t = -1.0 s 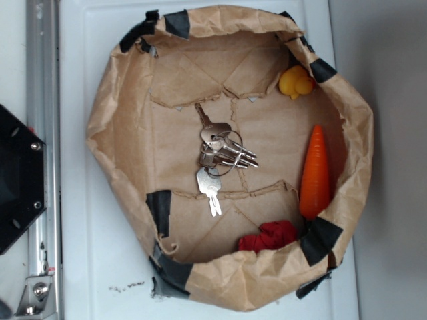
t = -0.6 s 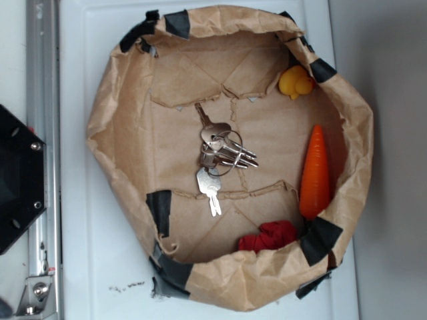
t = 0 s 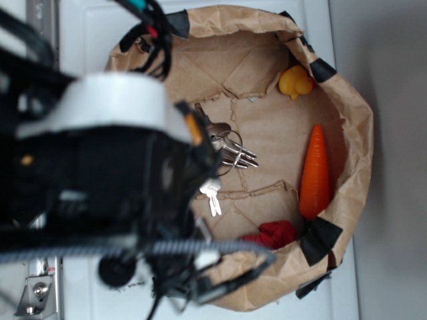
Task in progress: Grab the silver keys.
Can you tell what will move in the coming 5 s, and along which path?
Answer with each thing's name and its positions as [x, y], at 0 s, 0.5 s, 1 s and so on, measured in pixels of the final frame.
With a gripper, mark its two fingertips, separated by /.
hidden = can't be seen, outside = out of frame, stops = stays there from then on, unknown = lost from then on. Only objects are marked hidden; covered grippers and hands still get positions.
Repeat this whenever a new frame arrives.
silver keys: [220, 153] [220, 153] [220, 153] [220, 153] [220, 153] [218, 153] [213, 152] [208, 151] stops
robot's right gripper: [150, 148]/[184, 233] [182, 102]/[234, 156] [182, 100]/[234, 153] [183, 100]/[235, 153] [193, 124]/[233, 174] [208, 121]/[244, 166] [195, 98]/[228, 132] [197, 108]/[210, 121] [195, 112]/[206, 124] [195, 103]/[208, 113] [188, 96]/[207, 109]

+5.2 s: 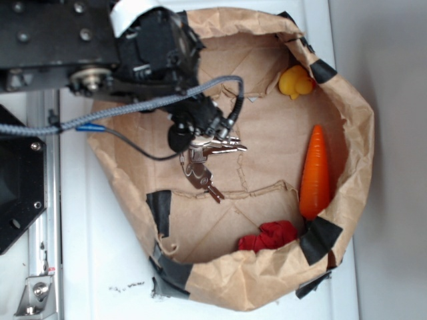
silver keys: [206, 150] [206, 150] [206, 150] [206, 150] [206, 150] [206, 150] [206, 150] [206, 149] [207, 147] [224, 132] [241, 116]
robot's right gripper: [173, 93]/[201, 110] [132, 92]/[183, 126] [130, 108]/[182, 142] [152, 125]/[204, 153] [163, 132]/[214, 158] [171, 132]/[222, 156] [176, 137]/[219, 159] [187, 146]/[205, 155] [188, 148]/[203, 156] [200, 139]/[215, 148] [237, 97]/[256, 107]

